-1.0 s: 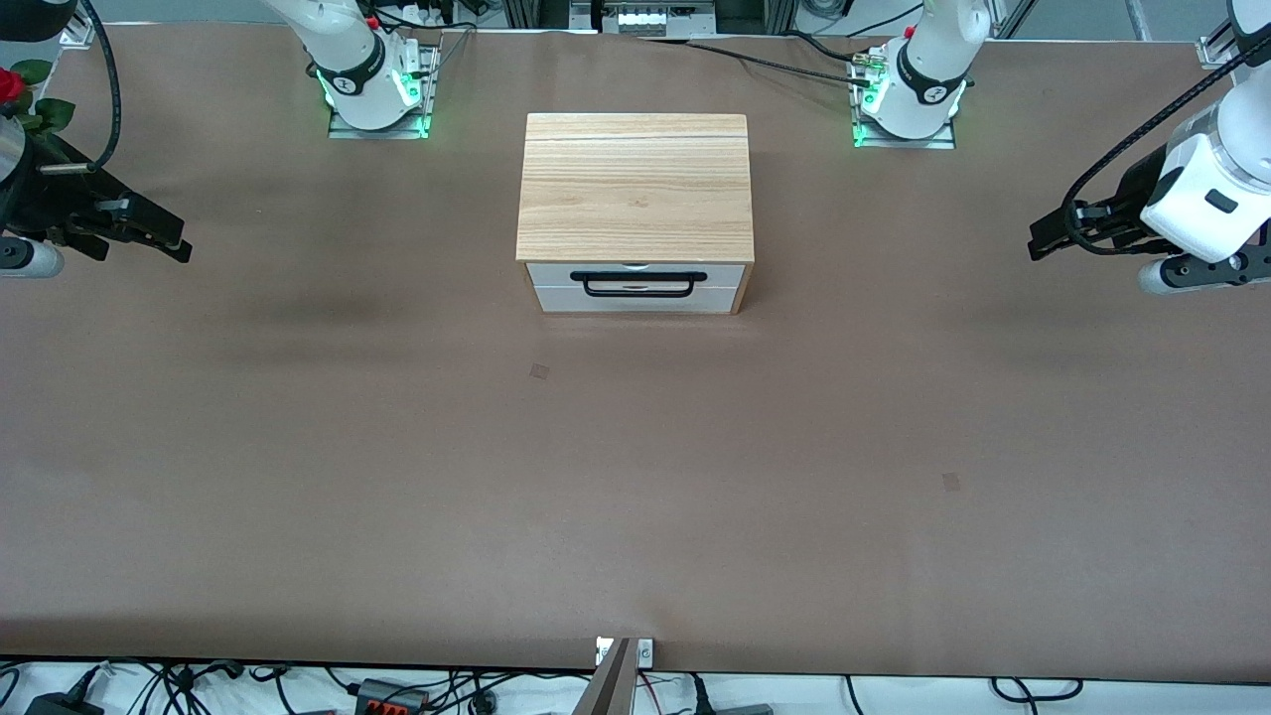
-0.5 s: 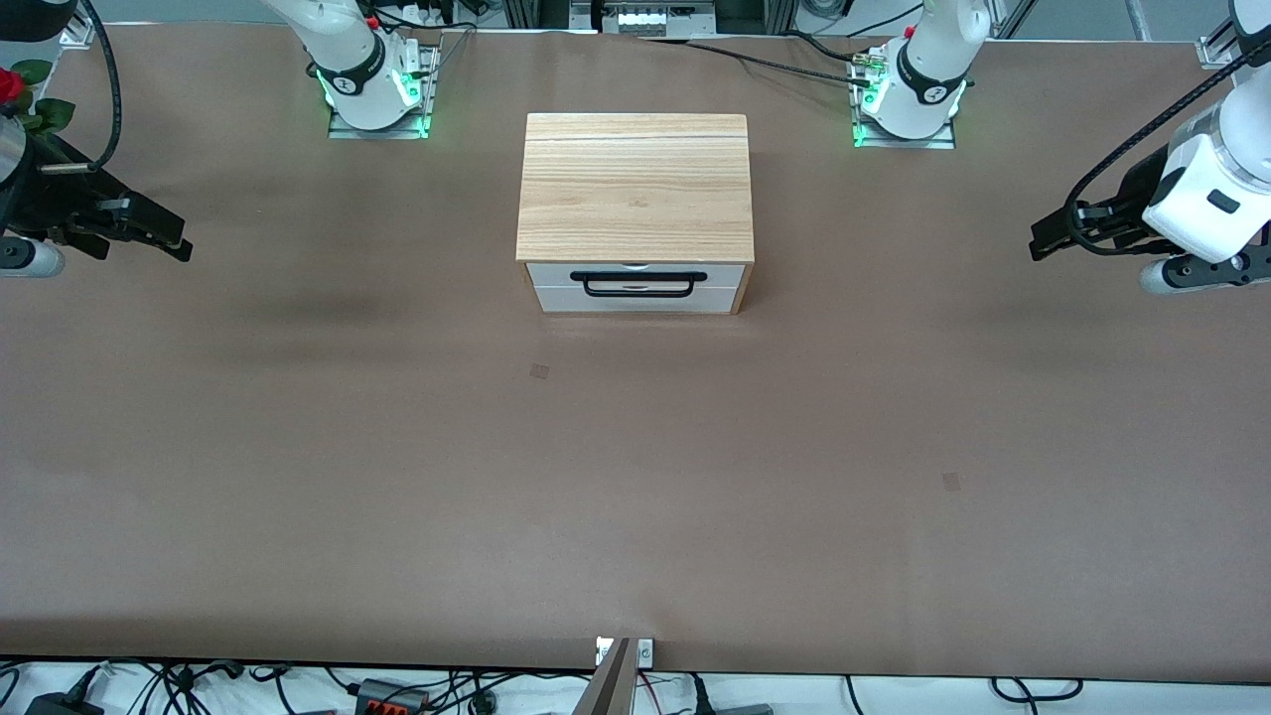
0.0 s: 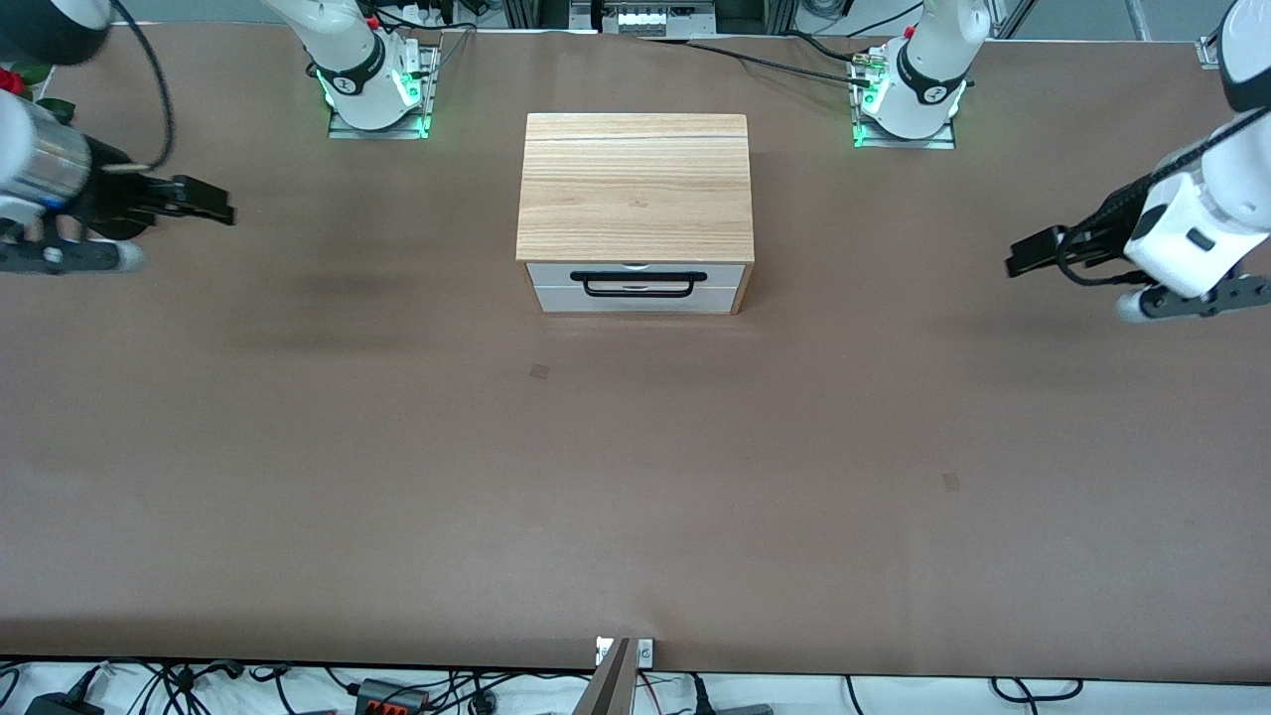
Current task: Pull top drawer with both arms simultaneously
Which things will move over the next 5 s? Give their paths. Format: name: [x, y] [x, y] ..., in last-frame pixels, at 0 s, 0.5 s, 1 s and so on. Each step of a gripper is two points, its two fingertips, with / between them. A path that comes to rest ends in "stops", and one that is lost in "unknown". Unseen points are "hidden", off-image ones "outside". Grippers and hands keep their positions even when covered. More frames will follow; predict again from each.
white-fronted wooden drawer with black handle: [635, 207] [635, 207] [635, 207] [635, 207] [635, 207] [635, 207] [635, 207] [635, 209] [635, 212] [635, 233] [635, 253]
robot's left gripper: [1010, 269]/[1080, 261] [889, 325]/[934, 322] [798, 339]/[833, 355] [735, 320]/[759, 352] [712, 308]/[721, 330] [680, 287]/[685, 302] [673, 282]/[675, 290] [671, 285]/[672, 289] [671, 289]/[671, 293] [672, 311]/[672, 315] [672, 342]/[672, 345]
robot's right gripper: [157, 219]/[229, 219] [313, 252]/[361, 248] [445, 312]/[470, 301] [556, 319]/[566, 300] [597, 302]/[602, 285] [604, 293]/[605, 279] [604, 294]/[604, 283] [605, 292]/[605, 287] [605, 295]/[604, 289] [605, 318]/[605, 313] [605, 350]/[604, 344]

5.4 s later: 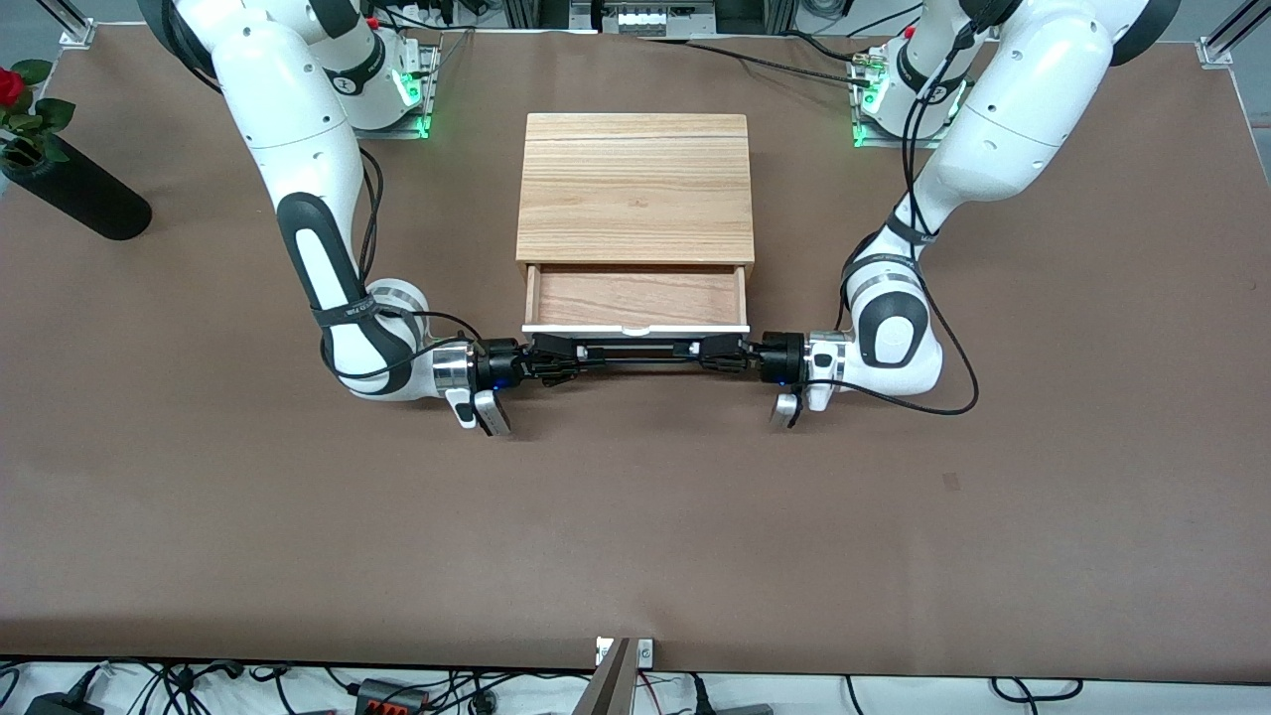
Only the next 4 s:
robot's left gripper: [673, 352]/[674, 355] [691, 365]/[693, 379] [716, 378]/[721, 399] [760, 394]/[771, 418] [820, 390]/[848, 418] [912, 344]/[959, 371] [999, 313]/[1063, 336] [1058, 267]/[1135, 275] [1049, 230]/[1126, 237]
robot's right gripper: [606, 359]/[605, 354] [605, 370]/[604, 351] [596, 384]/[593, 354] [563, 393]/[564, 362] [466, 400]/[488, 366] [332, 401]/[372, 362] [224, 336]/[280, 300] [152, 252]/[225, 241] [110, 236]/[182, 235]

